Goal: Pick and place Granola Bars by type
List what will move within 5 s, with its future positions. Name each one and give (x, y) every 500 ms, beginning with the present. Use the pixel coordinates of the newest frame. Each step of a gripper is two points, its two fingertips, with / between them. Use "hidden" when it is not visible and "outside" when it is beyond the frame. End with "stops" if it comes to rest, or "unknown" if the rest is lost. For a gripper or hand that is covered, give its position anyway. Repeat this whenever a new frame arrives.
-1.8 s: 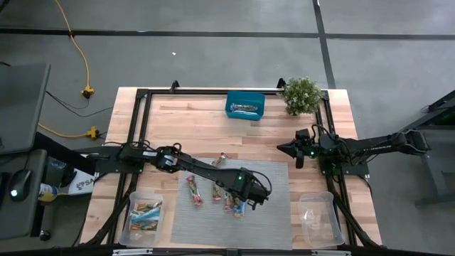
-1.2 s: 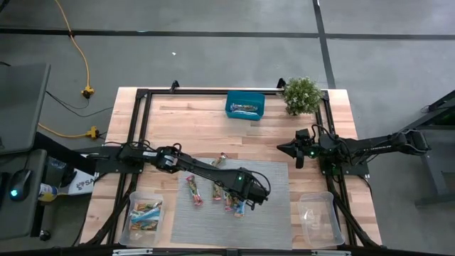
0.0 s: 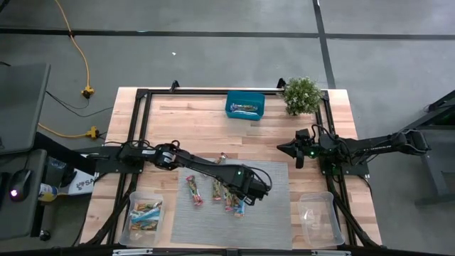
dark blue granola bar: (235, 195) (235, 195) (235, 195) (235, 195) (235, 195) (235, 195) (237, 194) (243, 183) (240, 148) (235, 112) (236, 89)
robot's left gripper: (233, 184)/(239, 190) (231, 185)/(241, 192) (233, 185)/(242, 191) (231, 186)/(240, 192) (231, 186)/(240, 193) (233, 188)/(239, 192) (234, 187)/(237, 190) (246, 176)/(249, 179) (249, 141)/(251, 144) (244, 95)/(245, 98) (244, 74)/(244, 78)

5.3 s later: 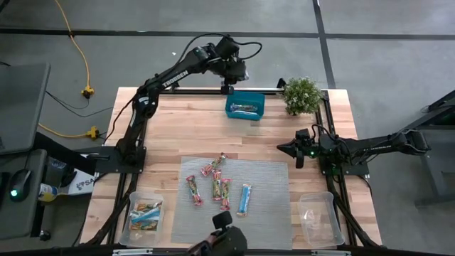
dark blue granola bar: (237, 78) (240, 86) (243, 95) (245, 102) stops
robot's left gripper: (241, 76)/(240, 80) (244, 86)/(243, 90) (252, 96)/(251, 100) (254, 94)/(253, 97) (252, 93)/(250, 98) (253, 88)/(251, 95) (252, 84)/(252, 90) (240, 99)/(240, 99) (221, 110)/(221, 110) (217, 137)/(217, 137) (239, 170)/(239, 170)

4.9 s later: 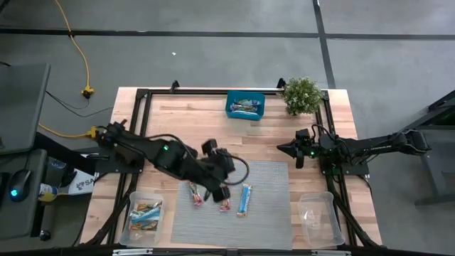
light blue granola bar: (245, 200) (245, 200) (245, 200) (245, 200) (245, 200) (245, 200) (246, 201) (247, 201) (248, 200) (249, 198) (240, 191)
robot's left gripper: (234, 167)/(234, 167) (258, 186)/(258, 186) (254, 189)/(254, 189) (255, 197)/(255, 197) (247, 189)/(251, 194) (240, 191)/(249, 198) (242, 191)/(251, 198) (243, 194)/(252, 200) (242, 195)/(250, 200) (245, 196)/(248, 198) (256, 190)/(258, 194)

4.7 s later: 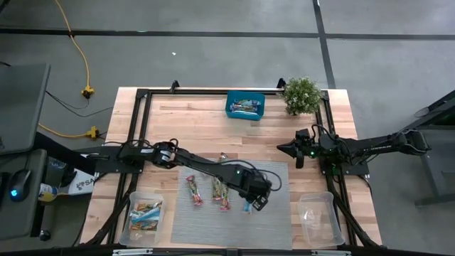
light blue granola bar: (250, 198) (233, 187) hidden hidden hidden hidden hidden hidden hidden hidden (143, 234)
robot's left gripper: (250, 193)/(253, 196) (247, 184)/(248, 188) (219, 175)/(218, 180) (198, 204)/(196, 209) (171, 214)/(169, 219) (147, 202)/(144, 206) (149, 212)/(147, 216) (147, 220)/(144, 224) (149, 222)/(145, 226) (156, 217)/(147, 230) (166, 203)/(158, 219)

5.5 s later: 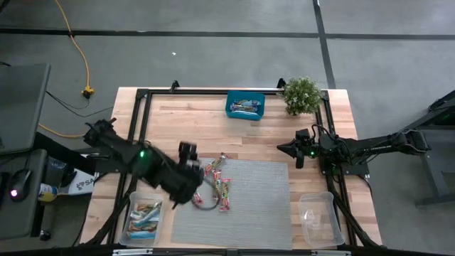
robot's left gripper: (200, 162)/(197, 180) (210, 120)/(207, 137) (209, 95)/(208, 106) (200, 88)/(200, 89) (192, 104)/(192, 104) (182, 119)/(182, 119) (177, 125)/(177, 125) (176, 127)/(176, 127) (175, 128)/(175, 128) (177, 128)/(177, 128) (175, 121)/(175, 122)

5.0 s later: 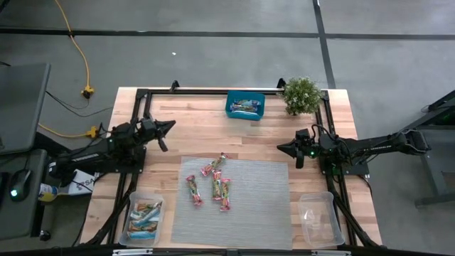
robot's left gripper: (175, 121)/(175, 122) (180, 133)/(180, 133) stops
robot's right gripper: (277, 147)/(277, 147) (277, 147)/(277, 147) (277, 147)/(277, 147) (277, 151)/(277, 151) (279, 141)/(279, 141) (242, 138)/(243, 127) (223, 154)/(221, 143) (221, 160)/(218, 151) (217, 162)/(214, 153) (219, 170)/(216, 161) (218, 171)/(215, 162)

